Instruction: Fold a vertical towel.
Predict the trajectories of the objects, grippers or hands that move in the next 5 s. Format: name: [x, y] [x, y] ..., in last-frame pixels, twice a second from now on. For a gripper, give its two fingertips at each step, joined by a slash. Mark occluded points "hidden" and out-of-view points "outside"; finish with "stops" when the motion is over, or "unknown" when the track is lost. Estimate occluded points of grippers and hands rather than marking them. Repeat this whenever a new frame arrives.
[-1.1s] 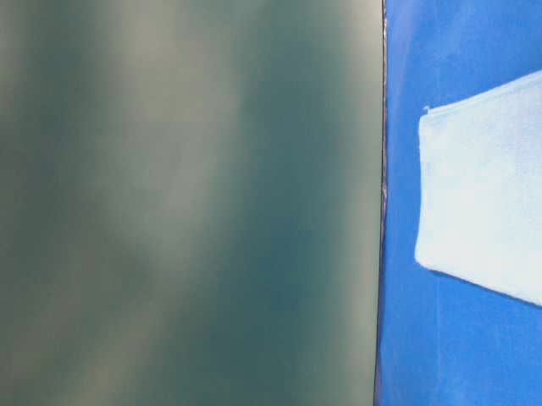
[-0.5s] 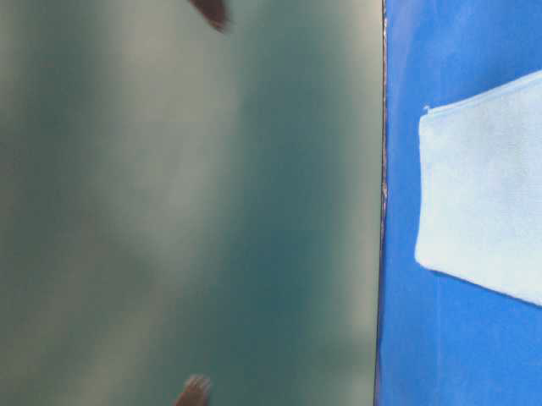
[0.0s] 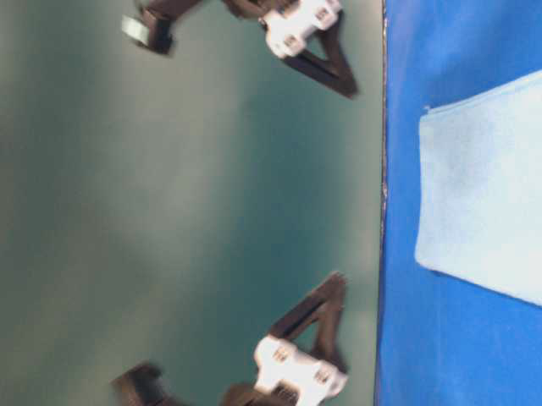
light blue towel: [486, 189] [486, 189] [485, 188] [481, 187] [467, 185] [457, 185] [447, 184] [487, 183] [500, 179] stops
left gripper: [336, 275]/[343, 279] [418, 250]/[425, 254] [429, 245]/[435, 248] [420, 245]/[424, 248] [384, 241]/[388, 244] [370, 249]/[375, 252] [353, 259]/[358, 263] [464, 277]/[470, 282] [509, 259]/[518, 265] [513, 275]/[529, 294] [518, 291]/[540, 323]
right gripper: [351, 96]/[356, 92] [422, 130]/[429, 126] [428, 128]/[434, 125] [420, 128]/[424, 126] [384, 132]/[389, 129] [359, 129]/[363, 126] [336, 122]/[341, 118] [431, 101]/[437, 95] [477, 97]/[484, 91] [489, 78]/[508, 65] [501, 59]/[532, 39]

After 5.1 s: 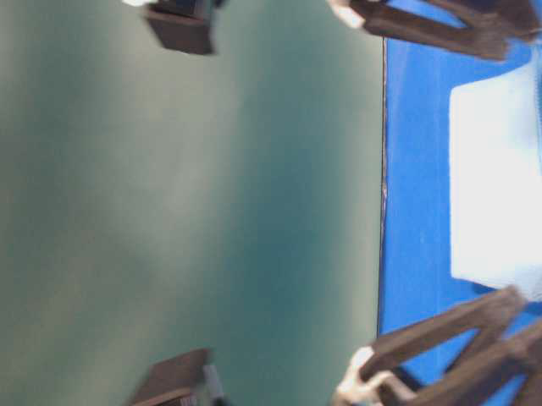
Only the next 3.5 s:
left gripper: [518, 293]/[540, 328] [290, 341]/[311, 365] [155, 375]/[168, 382] outside outside outside outside outside
right gripper: [503, 55]/[537, 34] [376, 63]/[397, 36] outside outside outside outside outside outside

